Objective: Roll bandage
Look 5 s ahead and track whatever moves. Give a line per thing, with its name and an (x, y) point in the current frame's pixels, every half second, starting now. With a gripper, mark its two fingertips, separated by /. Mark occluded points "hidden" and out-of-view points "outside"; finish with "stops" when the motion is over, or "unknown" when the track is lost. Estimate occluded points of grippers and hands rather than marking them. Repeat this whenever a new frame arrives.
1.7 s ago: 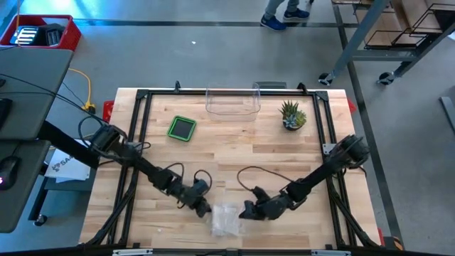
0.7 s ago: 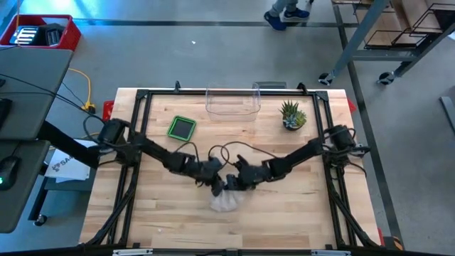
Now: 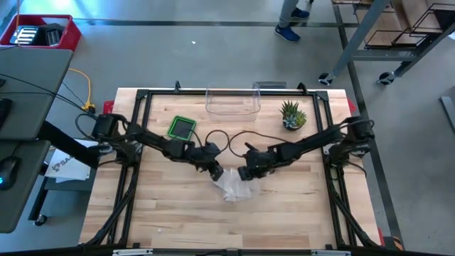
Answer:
robot's left gripper: (223, 170)/(223, 170) (217, 170)/(217, 170) (214, 175)/(214, 175) (211, 174)/(211, 174) (212, 170)/(212, 170) (207, 168)/(207, 168) (208, 169)/(208, 169) (208, 168)/(208, 168) (208, 169)/(208, 169) stops
robot's right gripper: (242, 179)/(248, 177) (248, 171)/(254, 169) (252, 162)/(257, 161) (235, 180)/(240, 177) (231, 174)/(236, 172) (228, 172)/(233, 169) (222, 175)/(231, 169) (228, 179)/(238, 175) (232, 181)/(243, 178) (228, 182)/(239, 180) (229, 183)/(241, 181)

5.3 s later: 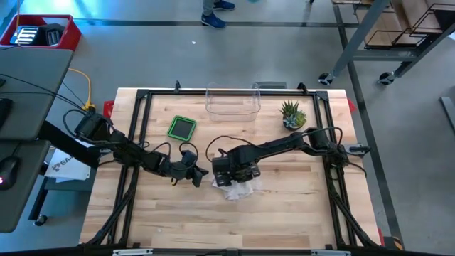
white gauze bandage: (237, 184) (237, 183) (228, 180) (201, 172) (203, 151) (208, 155) (208, 151) stops
robot's left gripper: (208, 172)/(208, 172) (210, 174)/(210, 174) (205, 180)/(205, 180) (175, 149)/(175, 149) (177, 137)/(177, 137) (191, 138)/(191, 140) (195, 150)/(194, 151) (195, 158)/(193, 158) (194, 155)/(193, 154) (190, 158)/(190, 157) (194, 152)/(194, 150)
robot's right gripper: (230, 184)/(241, 181) (236, 185)/(236, 185) (230, 178)/(230, 178) (193, 177)/(193, 177) (204, 152)/(204, 152) (211, 160)/(211, 160) (209, 154)/(209, 154) (209, 155)/(209, 155) (208, 154)/(208, 154) stops

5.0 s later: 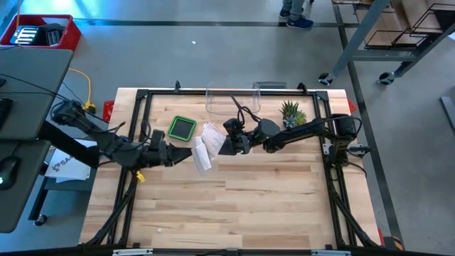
white gauze bandage: (208, 148) (209, 149) (207, 149) (207, 147) (208, 145) (208, 141) (208, 139) (205, 140) (212, 141) (228, 144) (237, 145)
robot's left gripper: (194, 152)/(194, 150) (198, 153)/(198, 152) (194, 151)/(196, 152) (191, 150)/(194, 151) (192, 148)/(194, 148) (194, 143)/(196, 143) (195, 142)/(197, 143) (193, 138)/(193, 138) (187, 134)/(187, 134) (209, 135)/(209, 135) (231, 140)/(231, 140)
robot's right gripper: (209, 151)/(209, 151) (209, 151)/(209, 151) (206, 150)/(206, 150) (206, 149)/(206, 149) (208, 146)/(208, 146) (208, 144)/(208, 144) (208, 142)/(208, 142) (211, 144)/(211, 144) (215, 142)/(215, 142) (233, 145)/(233, 145) (253, 154)/(253, 154)

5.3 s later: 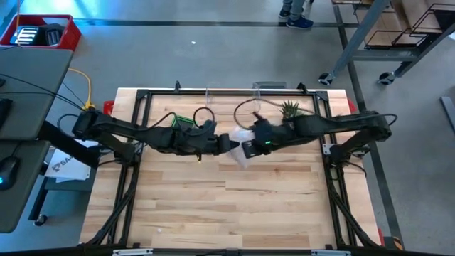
white gauze bandage: (241, 146) (242, 169) (244, 162) (235, 170) (227, 175) (220, 167) (215, 164) (216, 164) (212, 160) (216, 157) (222, 155)
robot's left gripper: (239, 145)/(239, 145) (228, 163)/(228, 163) (235, 157)/(235, 157) (233, 162)/(233, 162) (217, 171)/(217, 171) (211, 157)/(211, 157) (208, 153)/(208, 153) (209, 150)/(209, 150) (209, 150)/(209, 150) (208, 152)/(208, 152) (192, 156)/(192, 158)
robot's right gripper: (249, 152)/(249, 152) (257, 172)/(257, 172) (251, 169)/(251, 169) (244, 163)/(245, 162) (249, 161)/(250, 151) (233, 160)/(231, 147) (237, 159)/(233, 146) (235, 156)/(232, 142) (228, 159)/(224, 146) (224, 156)/(223, 152) (228, 150)/(228, 150)

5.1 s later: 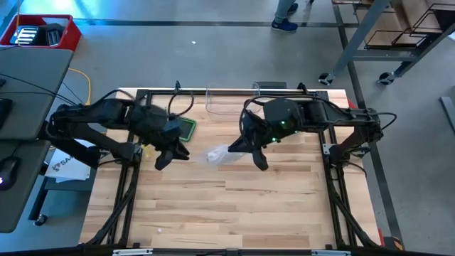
white gauze bandage: (223, 154) (220, 152) (218, 149) (218, 146) (221, 142) (228, 120) (229, 87) (229, 91) (230, 99) (230, 100) (230, 107)
robot's left gripper: (189, 154)/(189, 158) (188, 152)/(188, 161) (188, 139)/(187, 153) (194, 141)/(195, 155) (194, 145)/(194, 146) (188, 128)/(188, 128) (186, 140)/(186, 140) (189, 128)/(189, 128) (182, 104)/(182, 104) (182, 99)/(182, 99) (186, 104)/(186, 104)
robot's right gripper: (229, 149)/(229, 149) (225, 144)/(225, 144) (223, 142)/(223, 142) (223, 140)/(223, 140) (226, 139)/(226, 139) (236, 115)/(236, 115) (232, 83)/(232, 83) (229, 83)/(229, 83) (233, 101)/(233, 101) (229, 95)/(229, 95) (240, 103)/(241, 97)

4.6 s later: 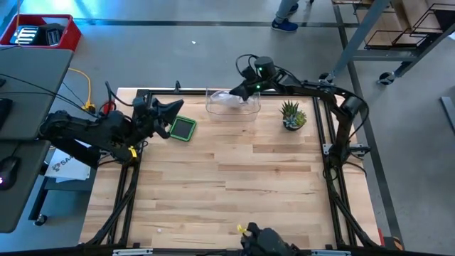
white gauze bandage: (230, 100) (230, 108) (230, 108) (229, 108) (229, 107) (230, 106) (232, 107) (234, 107) stops
robot's left gripper: (183, 100)/(183, 100) (187, 104)/(187, 104) (188, 107)/(188, 107) (190, 109)/(190, 109) (190, 107)/(190, 107) (191, 109)/(191, 109) (192, 112)/(192, 112) (193, 114)/(193, 114) (196, 123)/(196, 123) stops
robot's right gripper: (229, 94)/(230, 93) (244, 108)/(244, 101) (237, 112)/(237, 108) (234, 117)/(234, 111) (232, 106)/(233, 100) (232, 90)/(232, 90) (241, 90)/(241, 90) (245, 93)/(245, 93) (232, 102)/(234, 96) (237, 104)/(239, 97) (247, 78)/(247, 78)

